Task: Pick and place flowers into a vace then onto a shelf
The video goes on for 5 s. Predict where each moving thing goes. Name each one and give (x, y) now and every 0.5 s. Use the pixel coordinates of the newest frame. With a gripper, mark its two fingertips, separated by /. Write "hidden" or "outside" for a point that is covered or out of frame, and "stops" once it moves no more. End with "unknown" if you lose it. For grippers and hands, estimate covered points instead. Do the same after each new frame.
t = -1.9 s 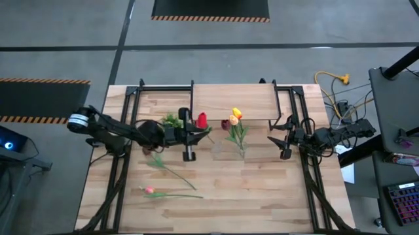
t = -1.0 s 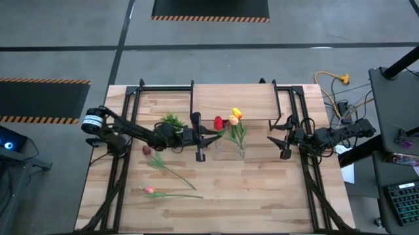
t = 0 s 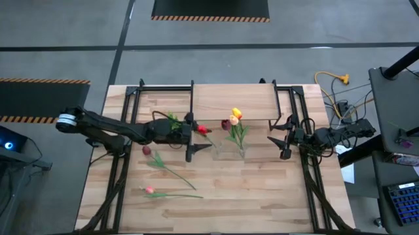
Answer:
pink tulip: (167, 195) (167, 195) (167, 195) (167, 195) (167, 195) (167, 195) (167, 195) (167, 195) (167, 195) (167, 195) (162, 204)
robot's left gripper: (211, 130)/(211, 142) (215, 129)/(215, 141) (217, 125)/(217, 138) (206, 124)/(208, 135) (183, 139)/(189, 146) (159, 156)/(169, 157) (161, 159)/(171, 159) (155, 164)/(165, 163) (156, 159)/(165, 158) (156, 159)/(162, 159) (165, 155)/(165, 155)

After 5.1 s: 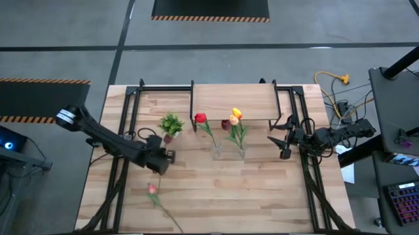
dark purple tulip: (163, 159) (174, 145) (181, 148) (191, 144) (202, 140) (209, 141) (216, 142) (215, 133) stops
robot's left gripper: (168, 153)/(168, 153) (179, 138)/(179, 138) (191, 139)/(191, 139) (196, 133)/(196, 133) (209, 130)/(209, 130) (217, 136)/(217, 136) (218, 137)/(218, 137) (216, 129)/(218, 134) (210, 123)/(214, 140) (201, 142)/(200, 159) (181, 172)/(188, 175)

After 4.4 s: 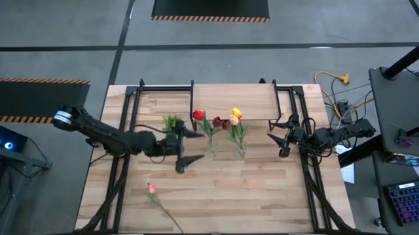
dark purple tulip: (214, 132) (214, 132) (214, 132) (214, 132) (214, 132) (214, 132) (214, 132) (214, 132) (215, 133) (216, 136) (219, 139)
pink tulip: (161, 206) (161, 206) (161, 206) (161, 206) (161, 206) (161, 206) (162, 205) (167, 194) (178, 162) (201, 150) (205, 146)
robot's left gripper: (203, 135)/(203, 153) (184, 170)/(189, 175) (175, 183)/(186, 183) (146, 199)/(163, 200) (147, 205)/(163, 206) (148, 203)/(163, 203) (154, 200)/(162, 201) (164, 188)/(165, 188) (182, 158)/(182, 158) (200, 145)/(200, 145) (213, 139)/(213, 139)

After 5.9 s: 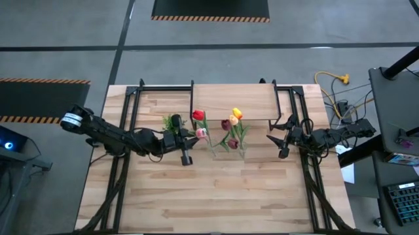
robot's left gripper: (202, 133)/(202, 133) (207, 135)/(207, 135) (214, 136)/(214, 136) (207, 128)/(210, 138) (201, 129)/(204, 141) (191, 133)/(192, 143) (171, 137)/(171, 139) (167, 138)/(167, 138) stops
robot's right gripper: (266, 135)/(269, 127) (266, 135)/(269, 126) (266, 135)/(269, 127) (266, 135)/(269, 127) (266, 135)/(269, 126) (266, 135)/(269, 127) (265, 144)/(265, 134) (258, 154)/(257, 140) (251, 155)/(252, 141) (242, 155)/(244, 141) (237, 151)/(240, 138)

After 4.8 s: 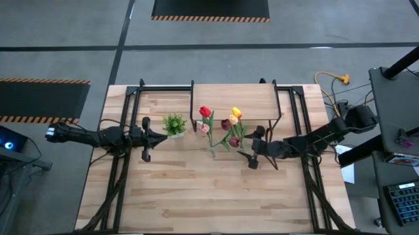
clear glass vase: (240, 151) (243, 143) (246, 136) (248, 128) (253, 116) (258, 105) (261, 95) stops
yellow tulip: (240, 127) (244, 118) (249, 109) (253, 101) (254, 87) (255, 73) (257, 63) (261, 62) stops
peach tulip: (236, 131) (239, 123) (242, 115) (245, 107) (249, 94) (252, 80) (256, 69) stops
dark purple tulip: (232, 134) (236, 128) (241, 121) (245, 114) (252, 100) (258, 86) (262, 74) (254, 72) stops
robot's right gripper: (237, 151)/(240, 138) (237, 152)/(239, 140) (237, 149)/(238, 142) (243, 127)/(246, 120) (261, 90)/(268, 85) (256, 88)/(262, 84) (254, 90)/(262, 85) (261, 97)/(270, 87) (253, 145)/(253, 130) (240, 157)/(241, 143) (220, 153)/(225, 140)

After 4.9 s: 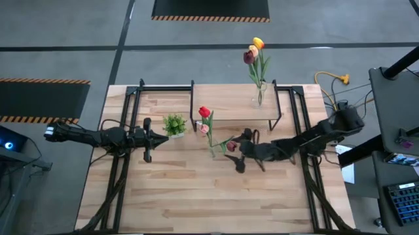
red tulip: (208, 125) (208, 125) (208, 125) (208, 124) (208, 123) (212, 113) (212, 93) (219, 72) (225, 66) (220, 67) (219, 67)
dark purple tulip: (225, 146) (225, 146) (224, 146) (224, 145) (224, 144) (229, 137) (227, 122) (228, 99) (232, 88) (229, 89) (227, 90)
pink tulip: (207, 137) (207, 137) (207, 136) (207, 135) (207, 134) (209, 126) (209, 109) (215, 86) (219, 77) (215, 78) (215, 78)
clear glass vase: (213, 151) (213, 151) (213, 150) (213, 149) (213, 149) (214, 142) (215, 127) (218, 105) (220, 97) stops
robot's right gripper: (224, 155)/(228, 141) (213, 152)/(218, 139) (207, 153)/(211, 140) (208, 149)/(213, 138) (209, 147)/(212, 140) (209, 140)/(212, 133) (210, 123)/(214, 116) (212, 99)/(217, 94) (214, 94)/(219, 89) (212, 96)/(218, 90) (213, 105)/(221, 94)

